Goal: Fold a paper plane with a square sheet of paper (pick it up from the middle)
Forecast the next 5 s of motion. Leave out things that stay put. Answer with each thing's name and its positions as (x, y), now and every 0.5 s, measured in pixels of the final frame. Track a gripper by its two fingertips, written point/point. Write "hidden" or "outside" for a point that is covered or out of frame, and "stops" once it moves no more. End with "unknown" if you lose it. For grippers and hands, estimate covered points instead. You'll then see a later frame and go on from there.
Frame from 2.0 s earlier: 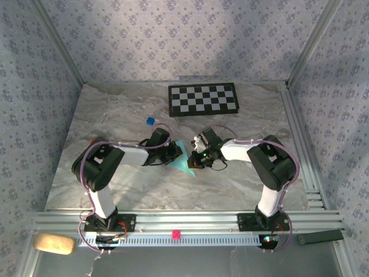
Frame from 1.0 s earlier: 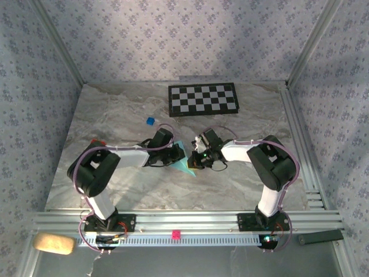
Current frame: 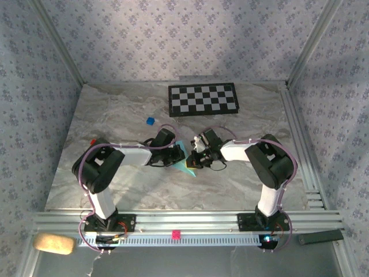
robot's left gripper: (183, 158)/(184, 157) (178, 154)/(179, 153) (171, 147)/(171, 146) (164, 139)/(165, 139) (181, 153)/(182, 152) (180, 155)/(181, 155) stops
robot's right gripper: (186, 167)/(187, 167) (187, 167)/(188, 167) (188, 167)/(188, 167) (189, 168)/(189, 168) (189, 168)/(189, 168) (190, 168)/(190, 168) (184, 165)/(184, 166) (190, 171)/(190, 171) (198, 178)/(198, 178) (194, 167)/(194, 167) (189, 167)/(189, 167)

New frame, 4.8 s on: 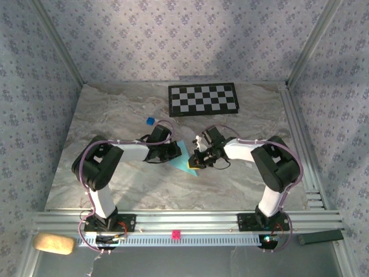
robot's left gripper: (179, 154)/(180, 154) (178, 153)/(180, 152) (185, 155)/(185, 155) (185, 160)/(185, 160) (188, 159)/(188, 159) (186, 160)/(186, 160) (179, 154)/(180, 154) (171, 146)/(171, 146) (165, 143)/(166, 142) (175, 145)/(177, 144) (177, 149)/(178, 149)

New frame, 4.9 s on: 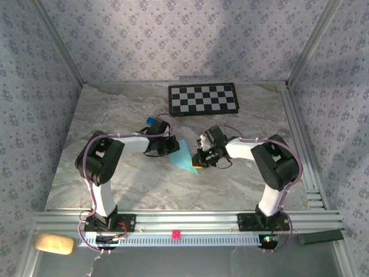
robot's right gripper: (192, 166)/(192, 166) (185, 163)/(185, 163) (198, 176)/(198, 176) (199, 167)/(201, 168) (200, 169)/(202, 170) (199, 173)/(202, 174) stops

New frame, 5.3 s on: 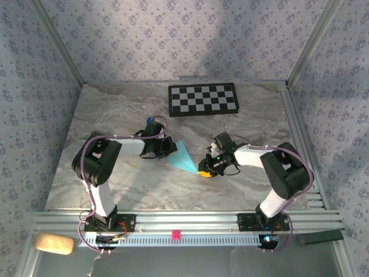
light blue folded paper: (180, 157) (180, 157) (180, 157) (183, 157) (185, 156) (187, 156) (205, 139) hidden (196, 151) (194, 159) (193, 158)
robot's left gripper: (176, 151)/(176, 151) (176, 151)/(176, 151) (176, 151)/(176, 151) (176, 151)/(177, 151) (176, 151)/(177, 151) (173, 152)/(179, 148) (165, 141)/(172, 136) (142, 143)/(151, 136) (132, 145)/(140, 137) (136, 150)/(144, 141) (152, 151)/(158, 145)
robot's right gripper: (198, 172)/(200, 174) (199, 174)/(202, 175) (198, 173)/(201, 175) (196, 169)/(199, 171) (194, 167)/(196, 168) (200, 163)/(200, 163) (215, 151)/(216, 151) (226, 149)/(226, 149) (200, 165)/(201, 164) (189, 163)/(195, 161) (190, 161)/(192, 162)

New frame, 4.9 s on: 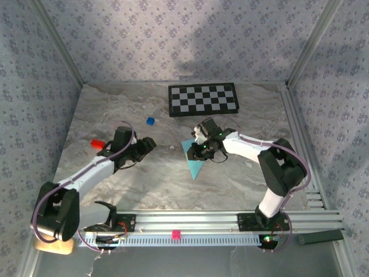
robot's left gripper: (148, 151)/(155, 145) (158, 151)/(163, 147) (175, 147)/(177, 145) (183, 152)/(185, 151) stops
robot's right gripper: (188, 159)/(191, 159) (190, 166)/(192, 167) (188, 160)/(190, 162) (204, 155)/(207, 157) (200, 160)/(205, 163) (199, 163)/(203, 166) (196, 167)/(200, 171) (194, 166)/(198, 169) (192, 158)/(198, 162) (192, 152)/(197, 155) (197, 152)/(197, 153)

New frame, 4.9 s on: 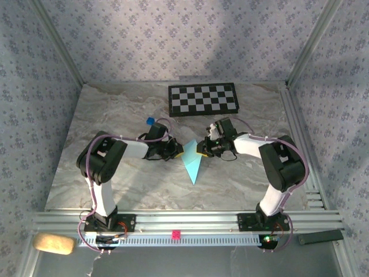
robot's left gripper: (183, 153)/(184, 152) (177, 152)/(182, 149) (187, 153)/(188, 152) (185, 159)/(186, 159) (186, 159)/(186, 158) (181, 157)/(187, 155) (179, 158)/(188, 160) (188, 167)/(195, 172) (187, 168)/(191, 171) (188, 169)/(189, 170) (190, 169)/(190, 169)

